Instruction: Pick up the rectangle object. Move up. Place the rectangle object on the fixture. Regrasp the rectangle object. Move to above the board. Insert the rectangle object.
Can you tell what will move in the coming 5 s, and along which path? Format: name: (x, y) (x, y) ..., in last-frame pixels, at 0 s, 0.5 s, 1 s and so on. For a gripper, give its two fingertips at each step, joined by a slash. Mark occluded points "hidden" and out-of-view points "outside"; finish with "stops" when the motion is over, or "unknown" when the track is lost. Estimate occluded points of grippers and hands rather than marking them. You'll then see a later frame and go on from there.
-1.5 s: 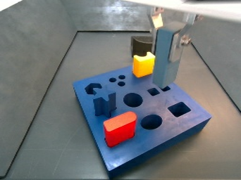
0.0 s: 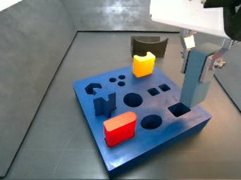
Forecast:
grey-blue rectangular block: (198, 75) (196, 73) (193, 73) (190, 81) (187, 85) (186, 87) (192, 88) (188, 89) (184, 92) hidden hidden
blue board with holes: (138, 115) (138, 115) (138, 115) (138, 115) (138, 115) (138, 115) (138, 115) (138, 115) (137, 114) (134, 113) (134, 112)
red oval peg: (120, 129) (120, 129) (120, 129) (120, 129) (120, 129) (120, 129) (120, 129) (120, 129) (119, 129) (115, 127) (114, 126)
blue star peg: (105, 102) (105, 102) (105, 102) (105, 102) (105, 102) (105, 102) (105, 102) (105, 102) (104, 102) (102, 100) (101, 99)
gripper: (206, 80)/(187, 71) (203, 75)/(184, 67) (196, 82)/(180, 72) (200, 90)/(182, 80) (192, 93)/(177, 82) (191, 104)/(176, 91) (197, 97)/(182, 85) (192, 97)/(178, 85) (188, 102)/(174, 90) (183, 104)/(171, 91) (179, 115)/(168, 102)

